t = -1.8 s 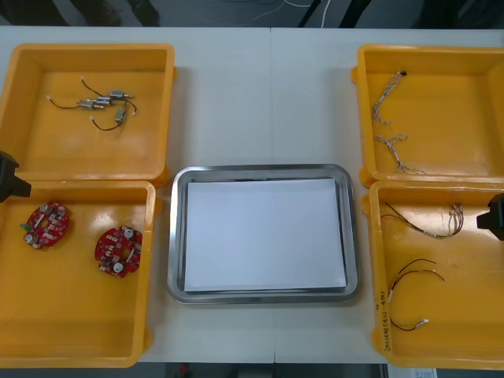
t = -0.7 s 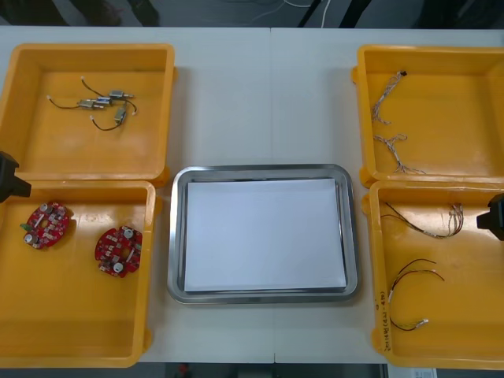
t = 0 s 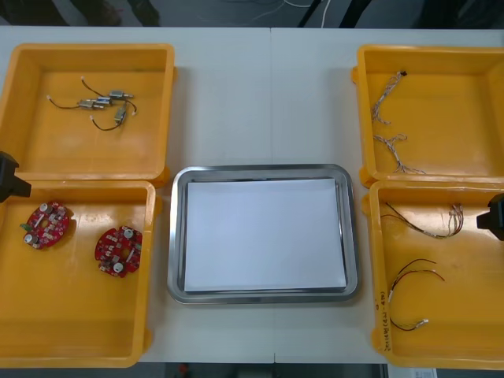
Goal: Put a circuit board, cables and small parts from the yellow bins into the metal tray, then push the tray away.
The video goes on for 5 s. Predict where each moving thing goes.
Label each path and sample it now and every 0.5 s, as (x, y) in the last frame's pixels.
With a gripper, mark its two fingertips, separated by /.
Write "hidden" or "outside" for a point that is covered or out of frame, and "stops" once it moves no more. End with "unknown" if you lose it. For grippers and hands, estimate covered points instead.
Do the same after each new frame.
left gripper: (18, 165)/(30, 191) (18, 165)/(30, 191) (18, 165)/(30, 191) (18, 165)/(30, 191) (18, 165)/(30, 191) (18, 166)/(30, 192) (18, 171)/(30, 196) (18, 181)/(29, 205) (17, 187)/(29, 209) (23, 200)/(34, 217) (32, 208)/(43, 223)
right gripper: (477, 222)/(488, 206) (477, 222)/(488, 206) (477, 222)/(488, 206) (477, 222)/(488, 206) (477, 222)/(488, 206) (477, 222)/(488, 206) (477, 222)/(488, 206) (477, 222)/(488, 206) (475, 223)/(486, 206) (462, 235)/(475, 216) (433, 253)/(446, 236)

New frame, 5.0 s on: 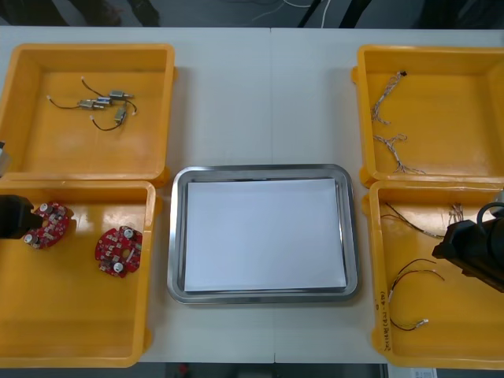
round red circuit board: (46, 225) (46, 225) (46, 225) (46, 225) (46, 224) (47, 224) (49, 228) (50, 233) stops
multicolored cable harness: (412, 295) (412, 295) (412, 295) (412, 295) (412, 296) (421, 295) (437, 292) (457, 287) (467, 282) (469, 276) (469, 276)
left gripper: (32, 208)/(43, 223) (38, 213)/(48, 228) (36, 216)/(46, 231) (34, 223)/(44, 237) (37, 226)/(47, 239) (37, 227)/(47, 240) (36, 230)/(43, 242) (34, 233)/(38, 245) (26, 231)/(27, 245) (13, 224)/(13, 243) (9, 216)/(17, 236)
right gripper: (433, 253)/(446, 236) (424, 258)/(429, 243) (416, 257)/(421, 243) (410, 261)/(413, 247) (411, 267)/(411, 258) (426, 265)/(425, 256) (450, 260)/(448, 252) (480, 252)/(478, 245) (495, 251)/(487, 238) (501, 254)/(481, 230) (493, 240)/(496, 219)

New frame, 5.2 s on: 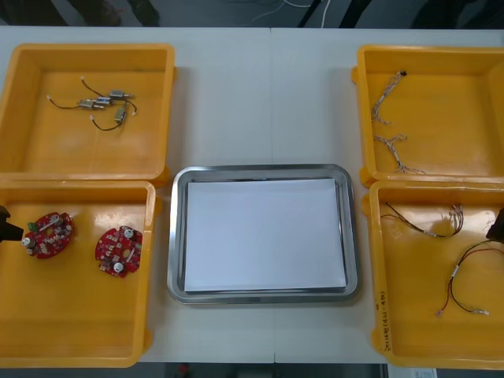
round red circuit board: (48, 235) (48, 235) (48, 235) (48, 235) (48, 236) (47, 236) (43, 238) (48, 240) (57, 247) (58, 261) (59, 263)
multicolored cable harness: (469, 276) (469, 276) (469, 276) (469, 276) (469, 276) (469, 276) (469, 276) (469, 277) (473, 275) (479, 271) (498, 262)
left gripper: (9, 215)/(23, 235) (8, 214)/(21, 234) (16, 217)/(27, 235) (23, 221)/(32, 238) (29, 225)/(36, 240) (32, 227)/(38, 243) (32, 231)/(34, 244) (37, 232)/(38, 246) (44, 240)/(45, 253) (44, 255)/(46, 268) (43, 257)/(46, 270)
right gripper: (487, 237)/(501, 215) (496, 230)/(502, 211) (483, 234)/(495, 213) (467, 240)/(481, 218) (449, 248)/(461, 231) (440, 264)/(451, 248) (438, 268)/(447, 255) (442, 269)/(447, 259) (451, 269)/(450, 261) (462, 265)/(460, 257) (497, 246)/(497, 236)

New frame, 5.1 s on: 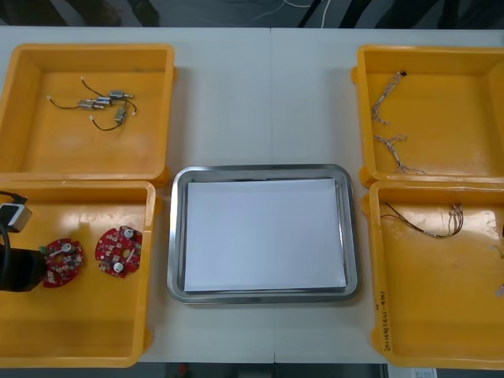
round red circuit board: (59, 263) (60, 263) (60, 263) (60, 263) (60, 263) (60, 263) (60, 263) (60, 263) (60, 263) (56, 266) (49, 271)
multicolored cable harness: (502, 260) (481, 220) (444, 206) (409, 214) (396, 218) stops
left gripper: (43, 258)/(46, 271) (37, 260)/(46, 276) (20, 251)/(30, 269) (15, 212)/(25, 235) (15, 196)/(25, 219) (21, 194)/(31, 213) (36, 210)/(45, 226) (47, 224)/(54, 240) (52, 233)/(59, 247) (50, 237)/(56, 252) (46, 239)/(48, 257)
right gripper: (502, 243)/(502, 232) (476, 218)/(477, 210) (434, 211)/(434, 204) (397, 221)/(396, 212) (382, 229)/(382, 219) stops

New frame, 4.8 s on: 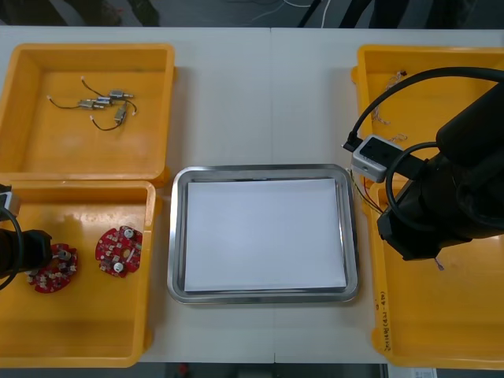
round red circuit board: (52, 269) (44, 276) (36, 244) (68, 217) (119, 218) (177, 235) (203, 250) (207, 259) (209, 263) stops
multicolored cable harness: (395, 219) (395, 219) (395, 219) (395, 219) (395, 219) (395, 219) (395, 219) (395, 219) (395, 219) (395, 219) (370, 222)
left gripper: (50, 239)/(52, 255) (42, 240)/(42, 261) (37, 203)/(35, 228) (74, 176)/(69, 200) (132, 180)/(128, 201) (194, 204)/(190, 223) (220, 222)/(216, 239) (222, 232)/(217, 249) (223, 235)/(219, 253) (226, 228)/(223, 250) (204, 193)/(200, 216)
right gripper: (380, 232)/(380, 221) (380, 232)/(380, 221) (380, 232)/(380, 221) (380, 232)/(380, 221) (380, 232)/(380, 221) (380, 232)/(380, 221) (380, 232)/(380, 221) (380, 232)/(380, 221) (380, 232)/(380, 221) (380, 232)/(380, 221) (358, 236)/(358, 226)

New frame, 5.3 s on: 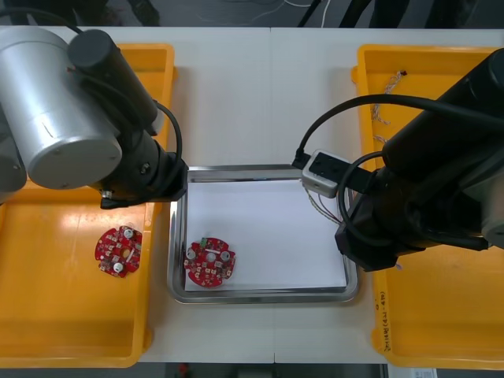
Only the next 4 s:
multicolored cable harness: (352, 224) (316, 226) (303, 230) (303, 240) (302, 250) stops
left gripper: (187, 169)/(183, 192) (132, 131)/(128, 159) (95, 112)/(93, 143) (90, 103)/(90, 132) (89, 91)/(90, 120) (106, 92)/(106, 117) (123, 92)/(121, 115) (137, 94)/(134, 114) (136, 101)/(133, 118)
right gripper: (342, 239)/(342, 230) (312, 243)/(312, 233) (301, 248)/(302, 239) (298, 261)/(299, 252) (297, 273)/(298, 263) (299, 269)/(301, 255) (301, 265)/(304, 247) (308, 251)/(312, 229) (333, 193)/(341, 171)

